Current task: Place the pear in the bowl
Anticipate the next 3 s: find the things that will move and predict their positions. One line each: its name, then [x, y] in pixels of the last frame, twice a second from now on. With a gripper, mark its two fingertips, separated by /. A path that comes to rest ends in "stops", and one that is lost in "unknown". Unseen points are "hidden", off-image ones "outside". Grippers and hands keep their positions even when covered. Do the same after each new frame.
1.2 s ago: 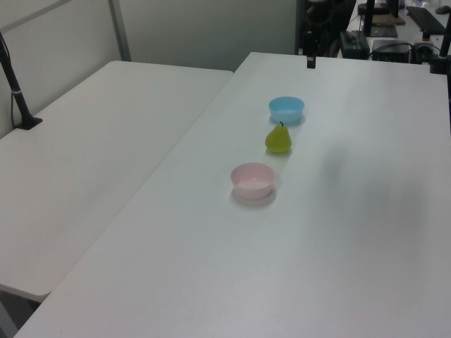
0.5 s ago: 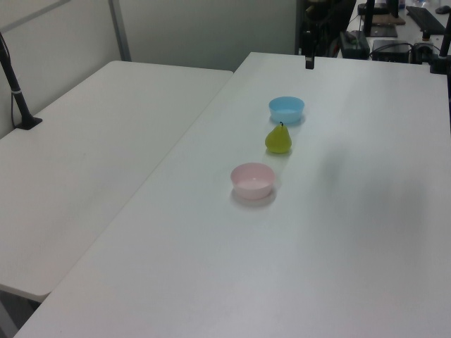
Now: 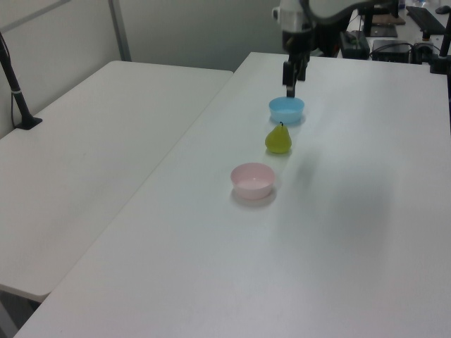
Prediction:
green pear: [278, 140] [278, 140] [279, 137] [274, 122] [265, 107] [256, 153] [253, 173]
gripper: [302, 81]/[292, 96] [289, 118]/[280, 134] [285, 132]/[280, 145] [281, 105]/[275, 116] [270, 102]/[264, 111] [262, 147]/[255, 158] [259, 169]/[252, 182]

